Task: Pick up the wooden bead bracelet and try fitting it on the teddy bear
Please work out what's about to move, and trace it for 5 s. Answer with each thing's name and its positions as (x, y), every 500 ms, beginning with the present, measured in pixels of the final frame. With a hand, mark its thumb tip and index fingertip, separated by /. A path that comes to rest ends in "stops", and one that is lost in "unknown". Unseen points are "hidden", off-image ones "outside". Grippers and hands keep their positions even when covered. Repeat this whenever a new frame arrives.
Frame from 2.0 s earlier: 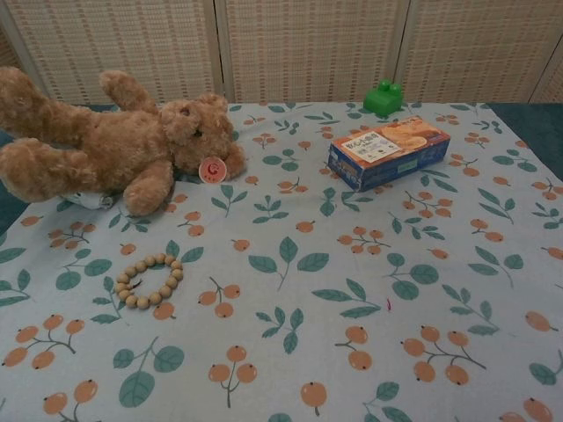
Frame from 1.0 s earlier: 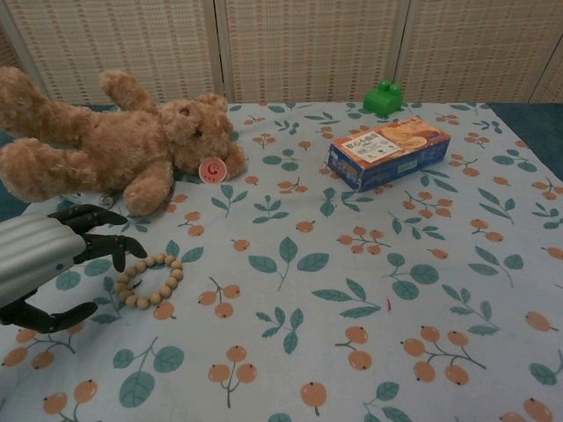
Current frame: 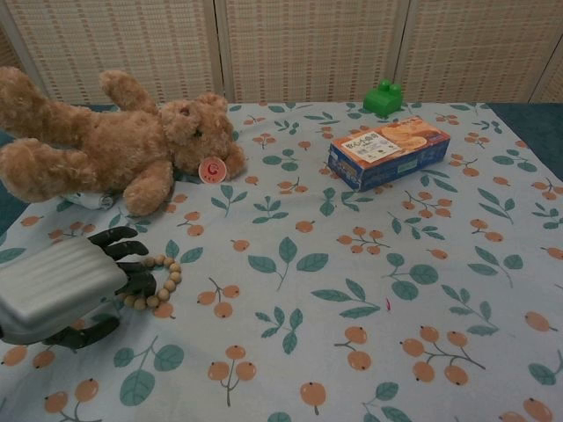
wooden bead bracelet: (148, 283) (124, 288) (111, 280) (102, 273) (110, 257) (97, 251) (89, 240) (78, 196) (78, 146) (69, 150) (83, 173)
five-fingered robot hand: (118, 321)/(148, 294) (113, 312)/(119, 299) (111, 301)/(119, 288) (99, 295)/(107, 284) (106, 279)/(126, 259) (103, 264)/(110, 253) (98, 242)/(99, 233) (89, 180)/(80, 167) (81, 145)/(88, 121) (68, 130)/(97, 129) (75, 137)/(103, 152)

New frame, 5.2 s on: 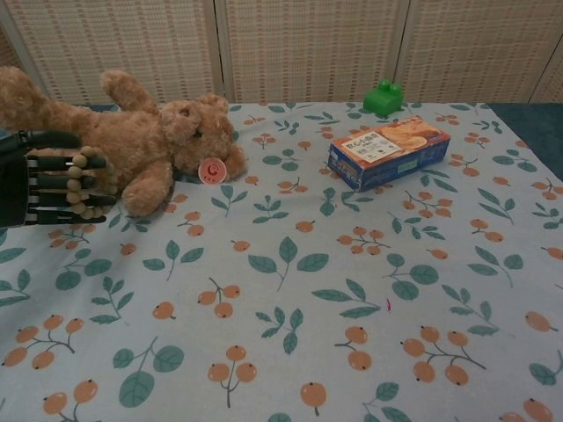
wooden bead bracelet: (91, 183) (89, 183) (91, 184) (95, 186) (100, 188) (107, 191) (108, 192) (109, 195) (108, 196) (104, 202) (104, 206)
five-fingered robot hand: (80, 142)/(105, 163) (88, 156)/(95, 163) (81, 146)/(96, 164) (78, 151)/(98, 167) (82, 161)/(107, 169) (93, 170)/(122, 171) (80, 145)/(122, 173) (94, 163)/(121, 176) (98, 168)/(118, 177) (95, 173)/(113, 182) (93, 180)/(113, 187)

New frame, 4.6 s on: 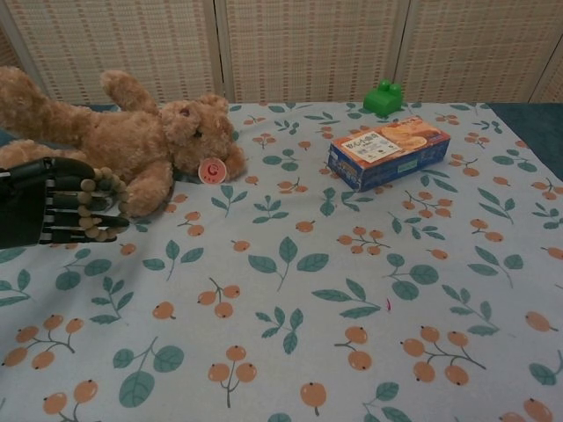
wooden bead bracelet: (103, 204) (105, 206) (107, 207) (109, 205) (109, 211) (110, 213) (113, 215) (117, 216) (127, 222) (131, 242) (138, 251)
five-fingered robot hand: (94, 175)/(112, 185) (93, 181)/(113, 187) (90, 180)/(115, 188) (86, 157)/(118, 185) (96, 174)/(114, 192) (99, 182)/(114, 195) (103, 189)/(118, 196) (108, 199)/(128, 199) (112, 211)/(151, 211) (121, 246)/(161, 240) (113, 277)/(153, 253)

